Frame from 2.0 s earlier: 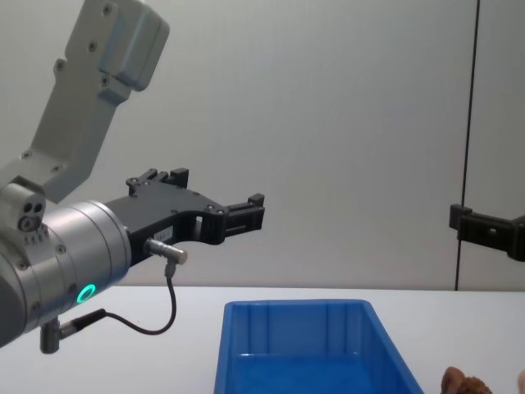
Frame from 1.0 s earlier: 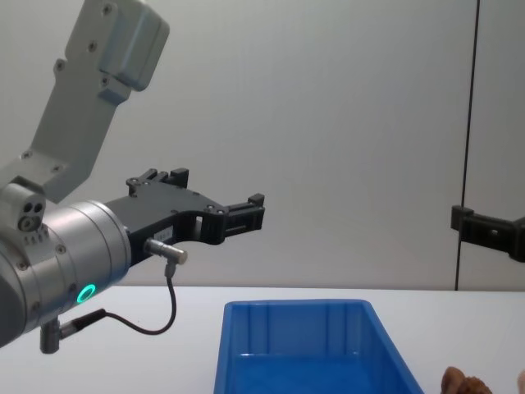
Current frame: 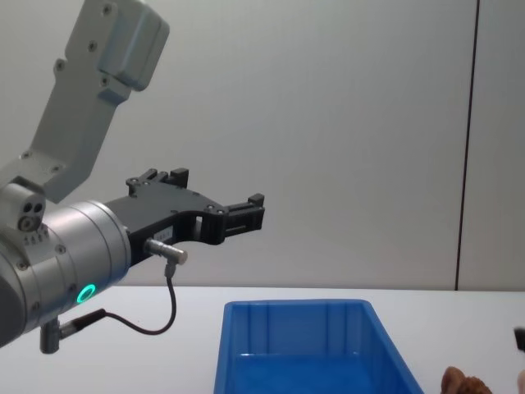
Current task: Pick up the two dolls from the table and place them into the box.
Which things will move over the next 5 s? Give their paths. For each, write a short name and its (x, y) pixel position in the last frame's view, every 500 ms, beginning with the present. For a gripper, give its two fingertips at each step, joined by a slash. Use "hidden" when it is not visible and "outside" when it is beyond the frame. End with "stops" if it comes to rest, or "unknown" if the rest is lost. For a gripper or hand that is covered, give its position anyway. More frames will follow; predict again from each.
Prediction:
pink toy pig: (523, 383) (523, 383) (523, 383) (523, 383) (523, 383) (522, 366) (516, 324) (456, 281) (399, 275) (366, 325) (334, 375)
right gripper: (519, 338)/(523, 304) outside (518, 392)/(523, 366) (518, 392)/(523, 368) outside outside (509, 332)/(523, 318) (450, 298)/(476, 285) (396, 276)/(434, 261) (372, 286)/(420, 264) (348, 296)/(406, 267)

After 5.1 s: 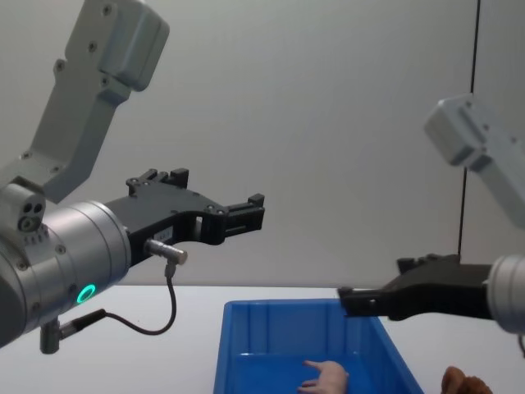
pink toy pig: (327, 385) (327, 385) (327, 385) (327, 385) (327, 385) (327, 385) (327, 385) (319, 384) (287, 382) stops
brown toy lion: (464, 389) (464, 389) hidden (464, 389) (470, 388) (462, 353) (431, 302) (376, 280) (355, 391) stops
right gripper: (344, 298)/(404, 268) (395, 316)/(457, 286) (430, 363)/(493, 330) (442, 390)/(506, 368) (456, 392)/(496, 390) (450, 367)/(485, 357) (418, 322)/(454, 306) (357, 281)/(396, 261) (316, 308)/(366, 274) (343, 305)/(401, 266) (399, 311)/(455, 273)

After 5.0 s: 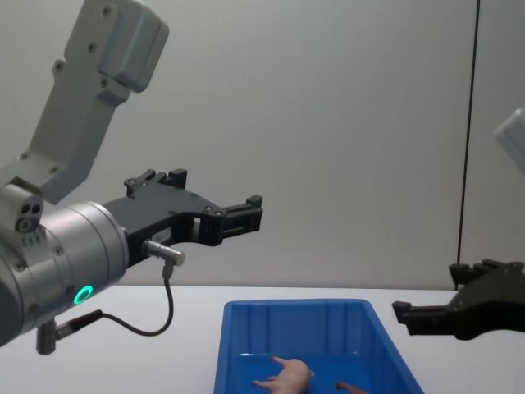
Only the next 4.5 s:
round blue toy: hidden hidden hidden hidden hidden hidden hidden (149, 379) (196, 313) (260, 263)
left gripper: (180, 178)/(258, 208) (138, 203)/(215, 238) (122, 257)/(195, 292) (112, 318)/(182, 353) (107, 370)/(174, 391) (113, 392)/(171, 392) (122, 392)/(162, 392) (139, 379)/(163, 383) (183, 307)/(214, 327) (244, 252)/(281, 277)
right gripper: (399, 311)/(455, 273) (414, 314)/(470, 275) (418, 315)/(475, 276) stops

